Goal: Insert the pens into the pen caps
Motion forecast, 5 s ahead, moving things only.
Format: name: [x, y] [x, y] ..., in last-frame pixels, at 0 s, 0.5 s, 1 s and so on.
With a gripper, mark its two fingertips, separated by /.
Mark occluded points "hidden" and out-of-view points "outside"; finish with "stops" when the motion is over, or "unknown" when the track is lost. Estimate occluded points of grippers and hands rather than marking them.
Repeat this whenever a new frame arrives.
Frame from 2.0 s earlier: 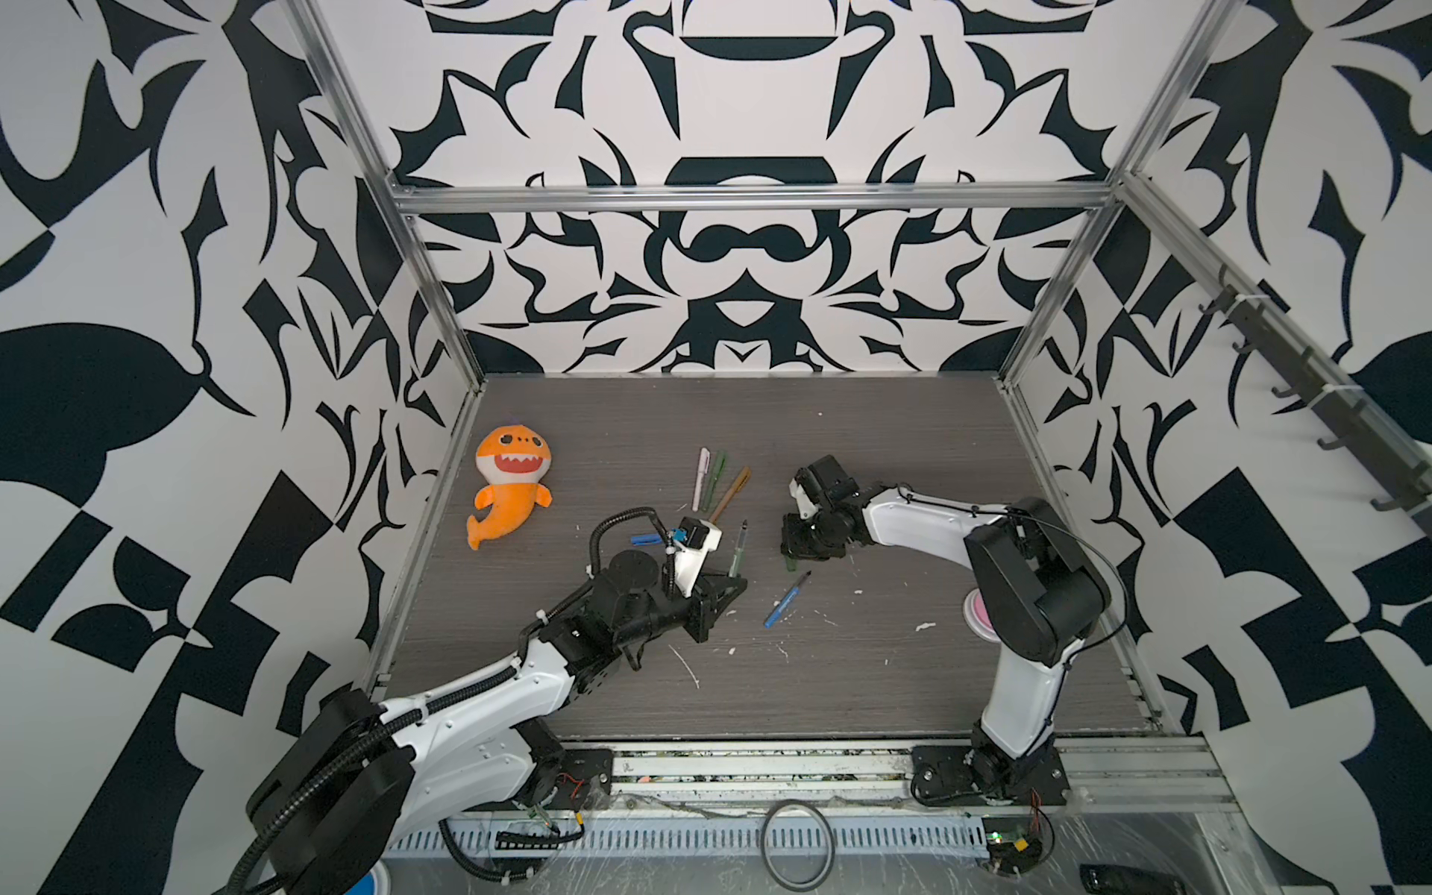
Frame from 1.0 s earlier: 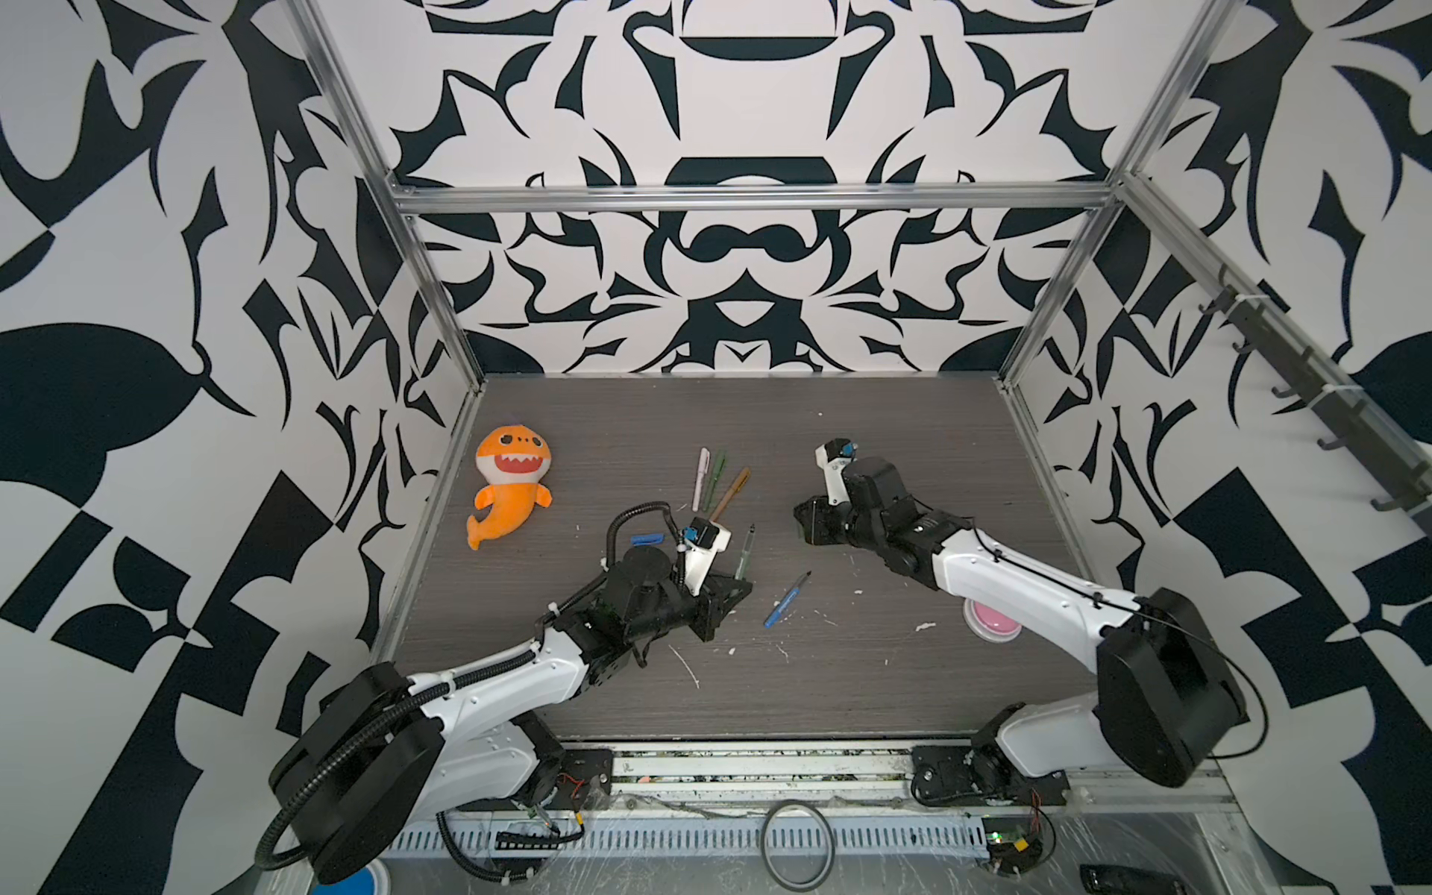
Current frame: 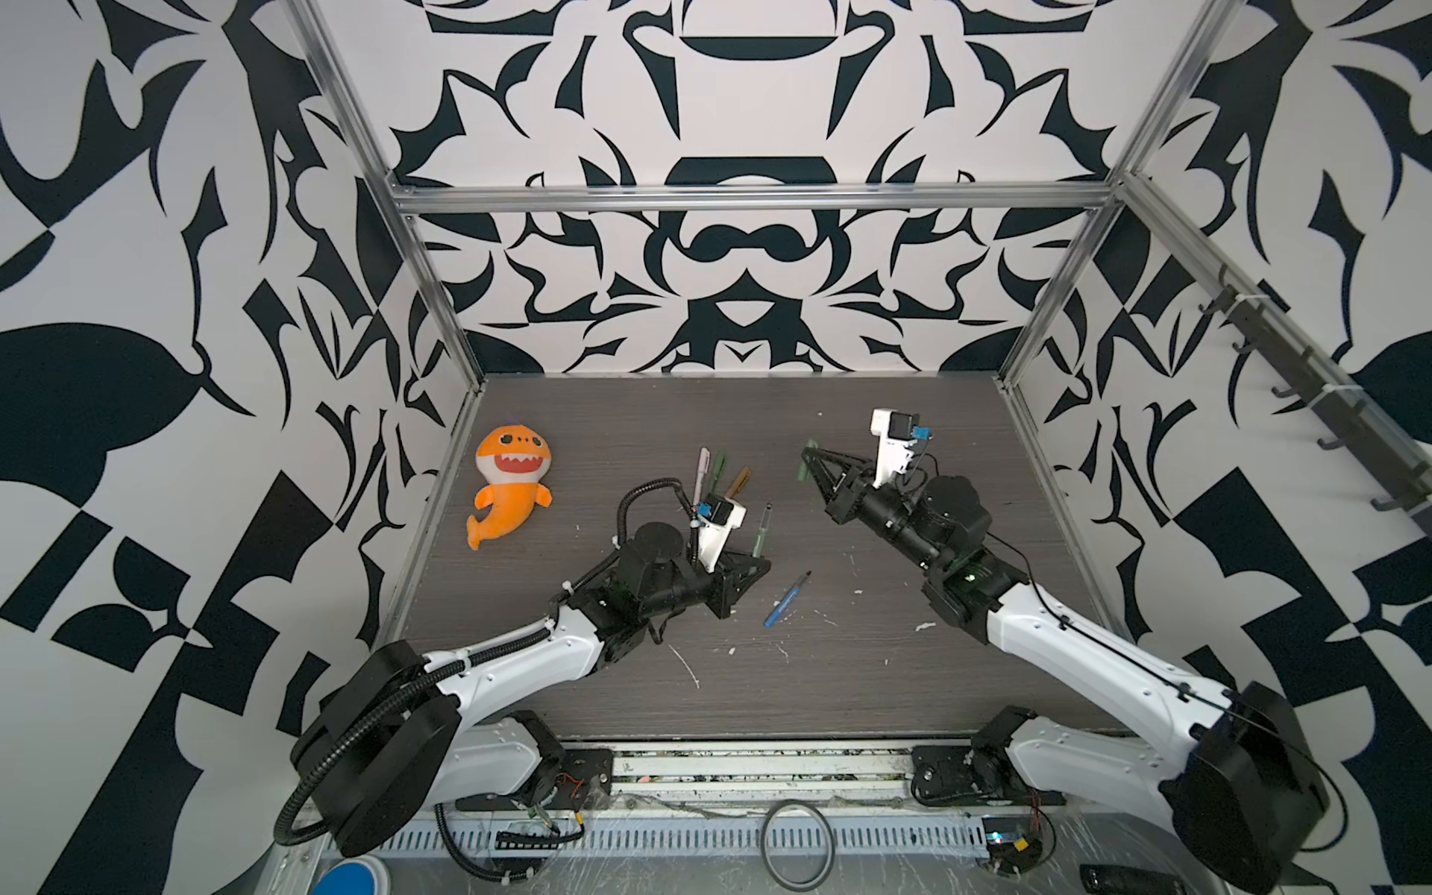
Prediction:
green pen cap: [805, 461] [776, 465] [776, 465] [775, 476] [773, 485] [769, 493] [765, 501] stops
robot's right gripper: [805, 452]/[808, 451] [777, 455]/[779, 454] [778, 457]/[780, 456] [775, 471]/[778, 470] [770, 480]/[772, 479] [768, 485]/[770, 484] [763, 498]/[765, 496] [765, 511]/[774, 506] [783, 455]/[797, 450] [764, 486]/[776, 482] [762, 492]/[766, 491]

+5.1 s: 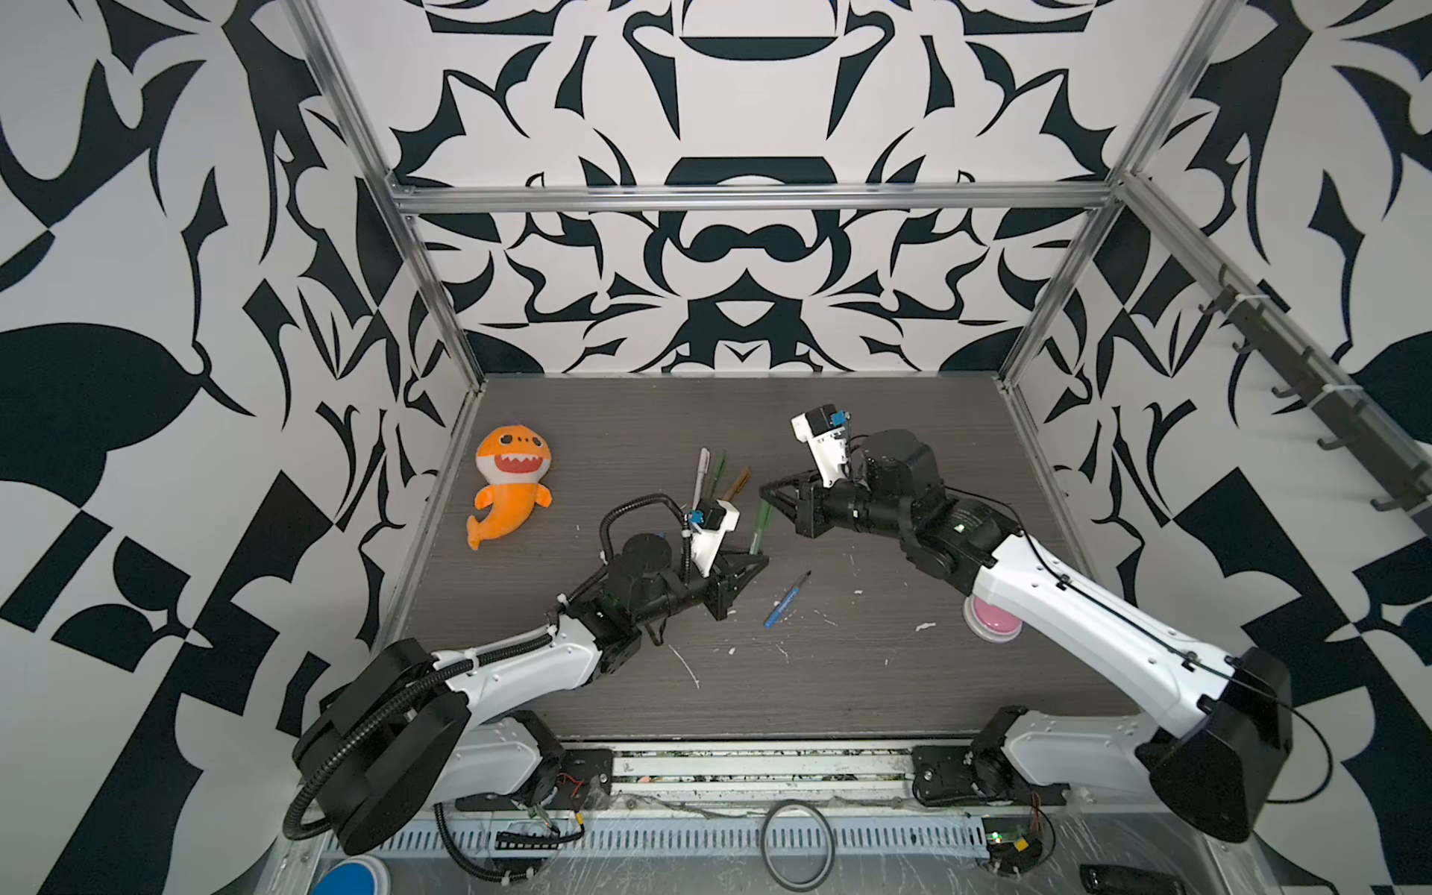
green pen: [759, 530] [761, 517] [759, 506] [765, 507] [767, 487] hidden hidden hidden [763, 508] hidden hidden
green pen cap: [765, 508] [765, 494] [766, 486] [774, 485] [774, 468] hidden hidden hidden [770, 490] hidden hidden
robot's left gripper: [763, 554]/[767, 558] [766, 535]/[770, 538] [762, 524]/[766, 527] [769, 528]/[773, 532] [759, 527]/[764, 529] [759, 519]/[765, 520] [756, 518]/[763, 521] [751, 520]/[768, 525] [721, 427]/[755, 437] [576, 421]/[627, 407] [560, 422]/[602, 399]
robot's right gripper: [761, 492]/[764, 490] [762, 478]/[765, 477] [764, 472]/[767, 470] [773, 469]/[781, 467] [831, 462]/[847, 462] [855, 528]/[870, 532] [871, 522]/[885, 527] [868, 525]/[882, 530] [842, 519]/[856, 521] [726, 509]/[739, 502] [647, 541]/[660, 528]

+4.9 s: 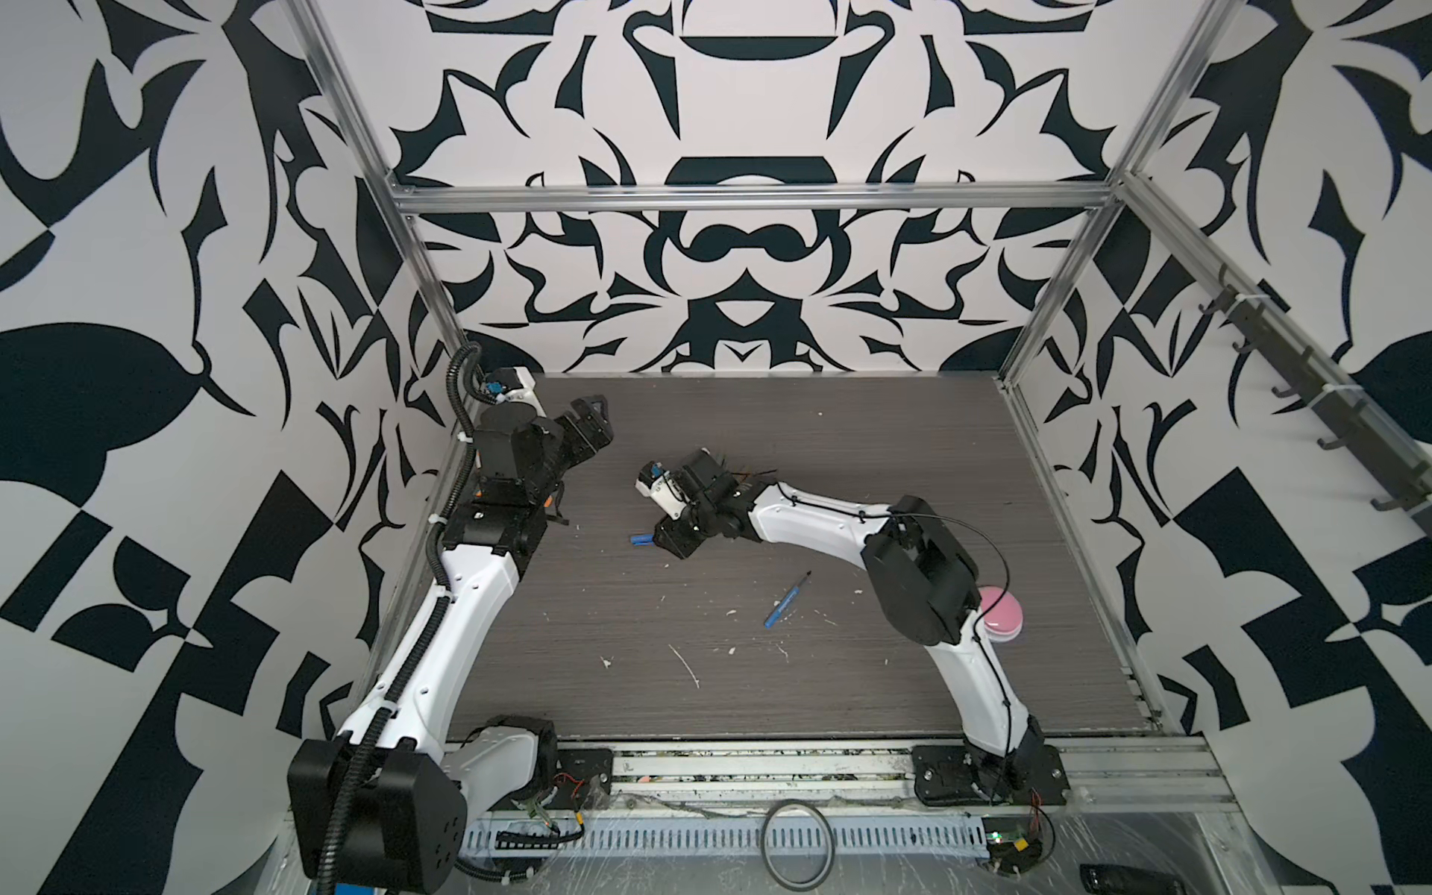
robot's right gripper: [655, 539]/[668, 527] [627, 517]/[643, 505] [629, 541]/[644, 524] [645, 548]/[659, 530] [645, 552]/[664, 530] [664, 564]/[681, 546] [657, 545]/[672, 527] [651, 557]/[661, 542] [665, 558]/[672, 550] stops

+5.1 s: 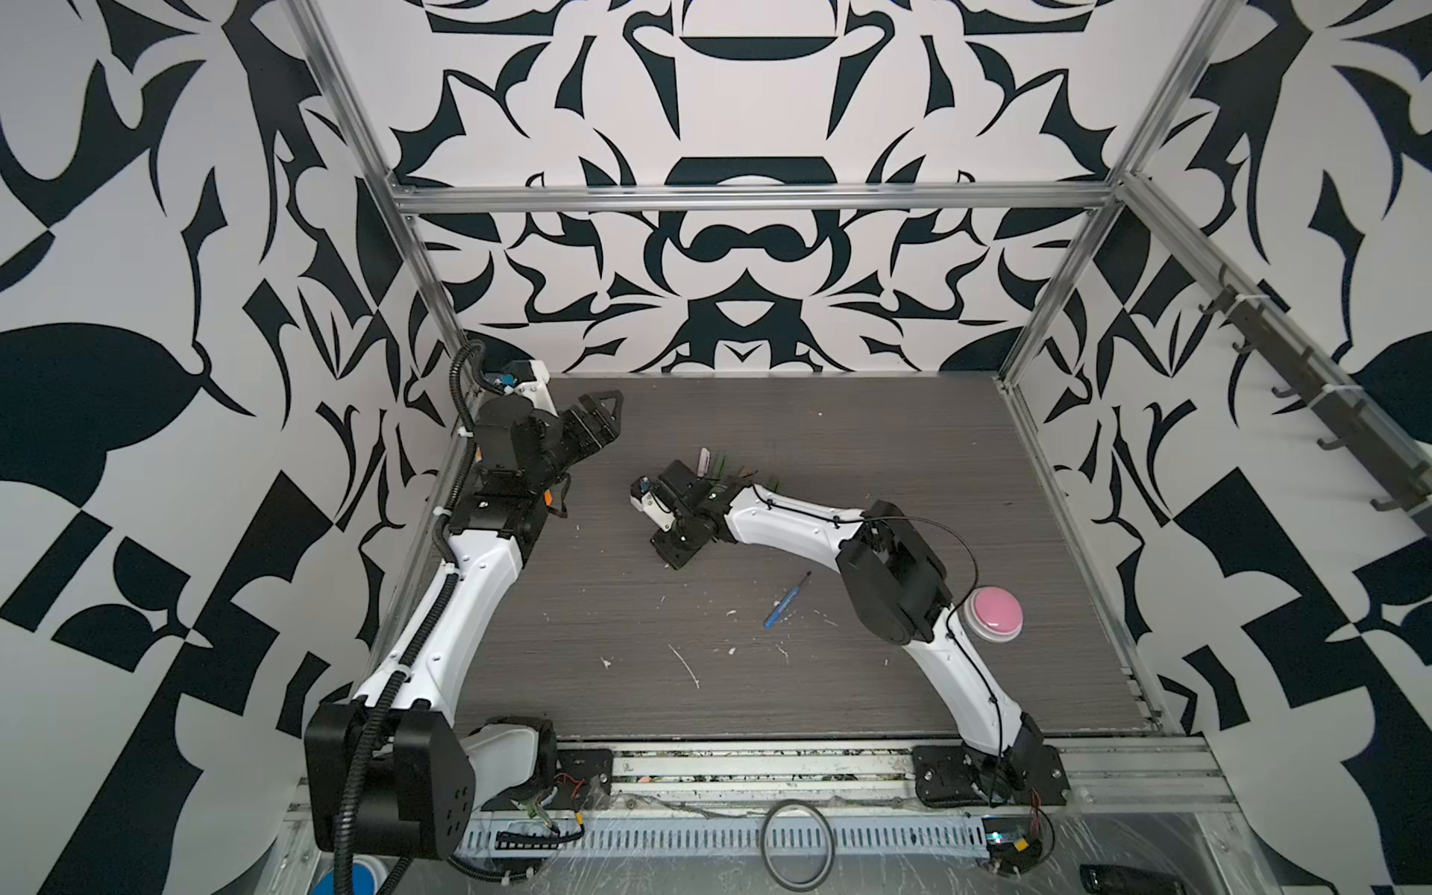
blue pen: [788, 600] [788, 600] [788, 600] [788, 600] [788, 600] [788, 600] [788, 600] [788, 600] [794, 564] [799, 555] [801, 553]
robot's left gripper: [585, 414]/[619, 395] [586, 412]/[620, 394] [626, 424]/[654, 409] [659, 429]/[690, 421] [719, 482]/[754, 489] [781, 606]/[795, 616] [775, 602]/[789, 613] [776, 610]/[780, 613] [779, 580]/[783, 583] [796, 563]/[800, 565] [797, 561]/[807, 568]
robot's right gripper: [661, 552]/[668, 545] [669, 539]/[676, 534] [815, 525]/[822, 524] [812, 526]/[827, 526] [836, 529]/[847, 529] [871, 527]/[871, 527] [872, 524]/[872, 524] [874, 526]/[874, 526] [836, 517]/[858, 519] [809, 525]/[822, 528] [802, 532]/[804, 532]

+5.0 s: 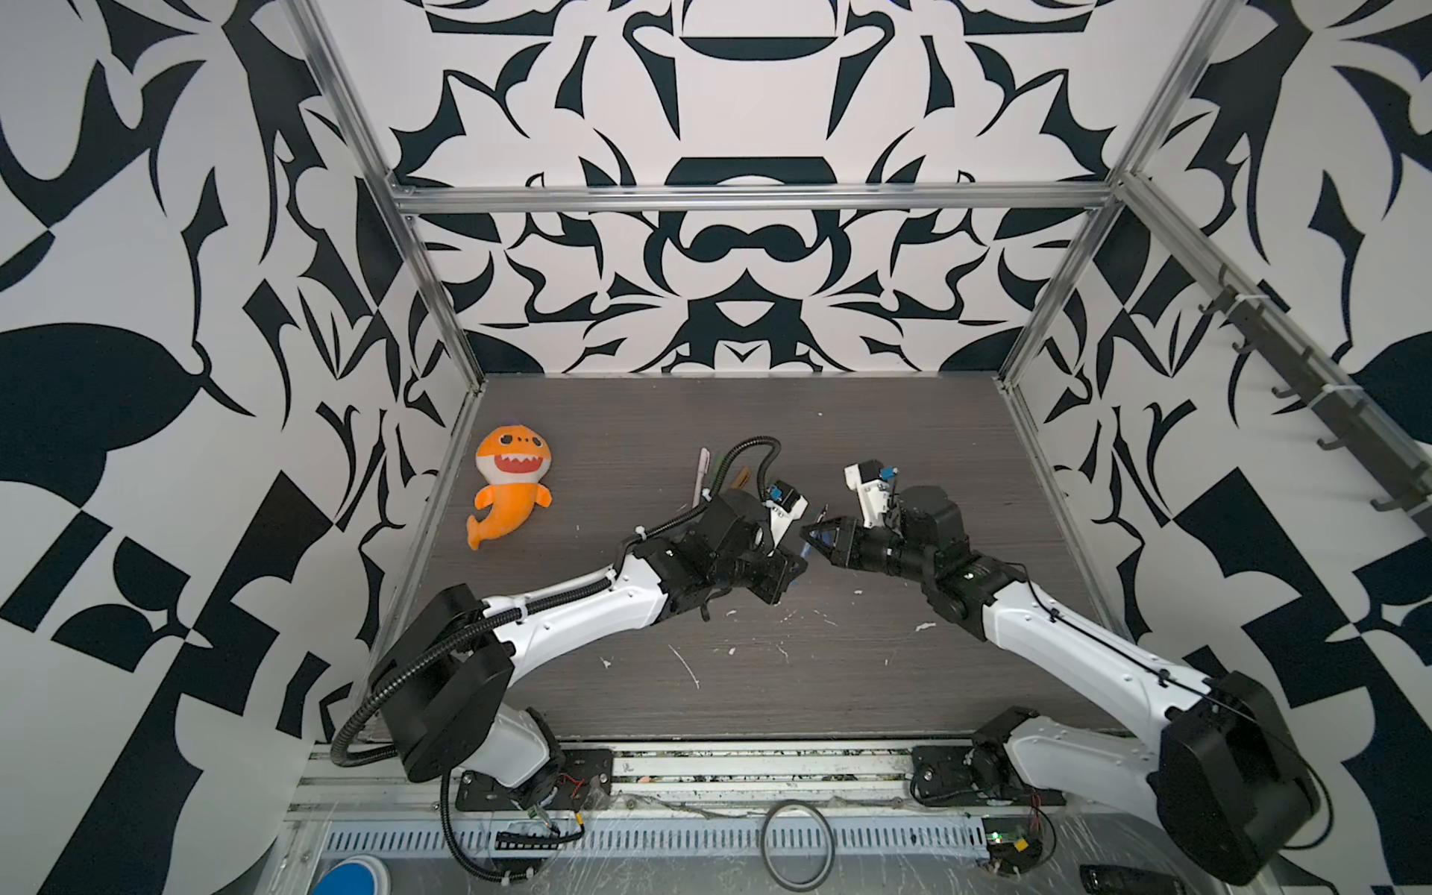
blue pen: [801, 553] [799, 550] [799, 550] [780, 555] [767, 560] [758, 563] [756, 564] [756, 564] [757, 562] [760, 551] [766, 545]
blue pen cap: [826, 537] [826, 537] [826, 537] [826, 537] [826, 537] [826, 537] [826, 537] [826, 533] [823, 513] [807, 489] [794, 484]
robot's left gripper: [797, 561]/[807, 568] [801, 556]/[809, 561] [804, 562]/[809, 565] [783, 570]/[788, 573] [766, 585]/[771, 589] [761, 580]/[766, 584] [760, 582]/[764, 587] [759, 584]/[764, 589] [759, 578]/[763, 583] [765, 572]/[770, 576] [772, 565]/[777, 569]
robot's right gripper: [802, 532]/[804, 532] [797, 534]/[800, 534] [798, 532]/[801, 533] [808, 527]/[818, 528] [817, 516]/[829, 517] [821, 523]/[834, 522] [820, 535]/[830, 534] [818, 531]/[826, 531] [819, 511]/[824, 512] [803, 481]/[807, 480] [782, 481]/[786, 479]

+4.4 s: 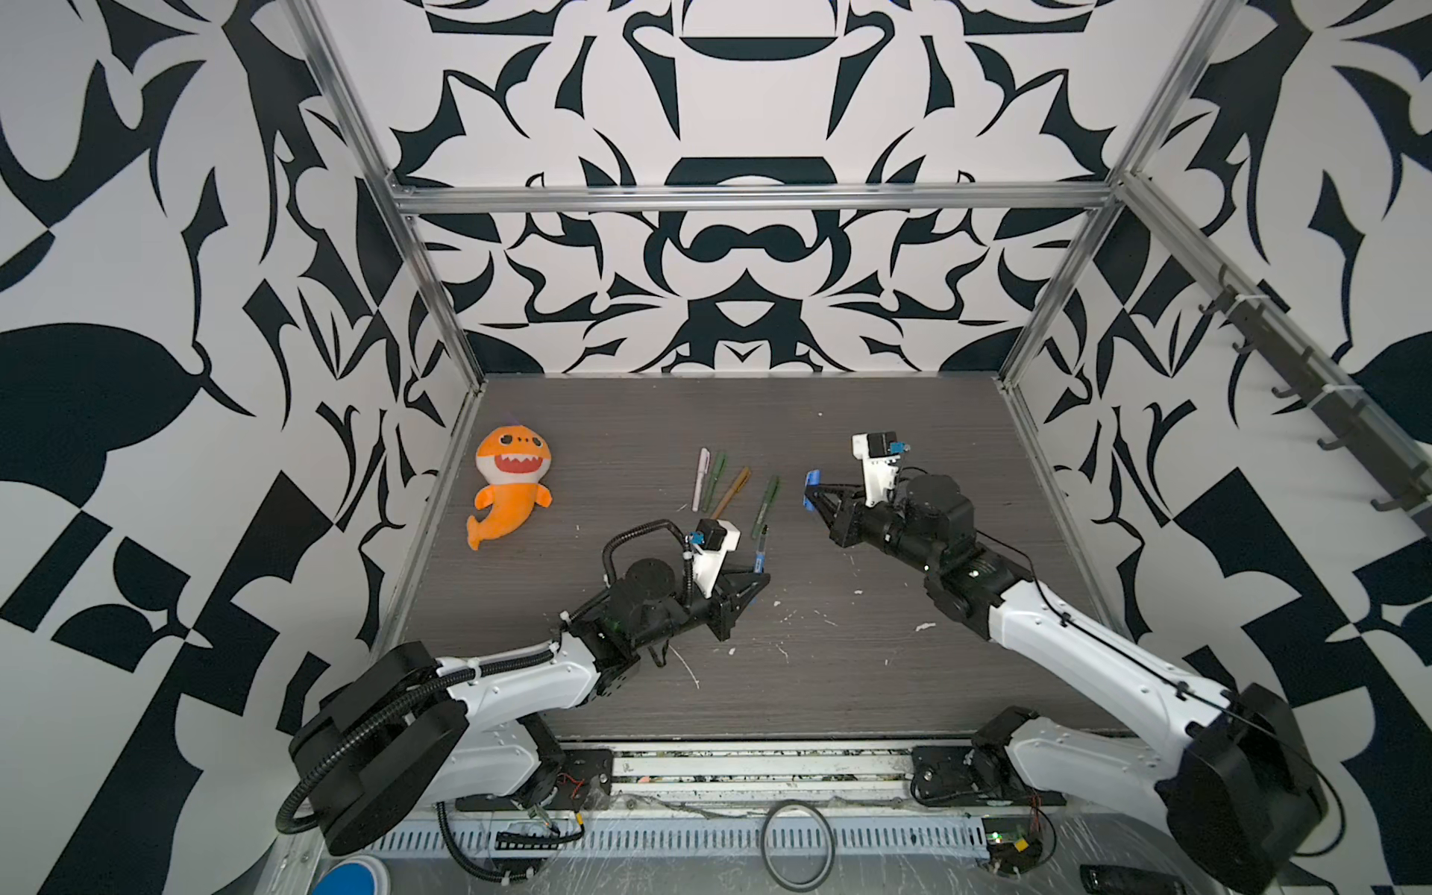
blue pen: [759, 553] [765, 546] [770, 541] [772, 542] [772, 546] [773, 546] [774, 547] [779, 541] stops
blue pen cap: [810, 490] [796, 485] [785, 484] [783, 496] [783, 501] [785, 503] [784, 506] [786, 510] stops
robot's left gripper: [764, 572]/[768, 577] [772, 566]/[776, 570] [773, 565]/[778, 570] [774, 565]/[779, 569] [775, 569]/[779, 574] [776, 570]/[780, 574] [777, 569]/[781, 573] [783, 555]/[787, 559] [784, 552]/[788, 556] [782, 539]/[786, 543] [780, 551]/[784, 556]
robot's right gripper: [808, 489]/[812, 488] [785, 479]/[789, 477] [782, 481]/[786, 480] [779, 496]/[783, 494] [782, 499]/[786, 497] [782, 499]/[785, 497] [779, 507]/[783, 506] [780, 506]/[783, 505] [781, 514]/[784, 512] [788, 513]/[799, 506] [799, 487]/[814, 480]

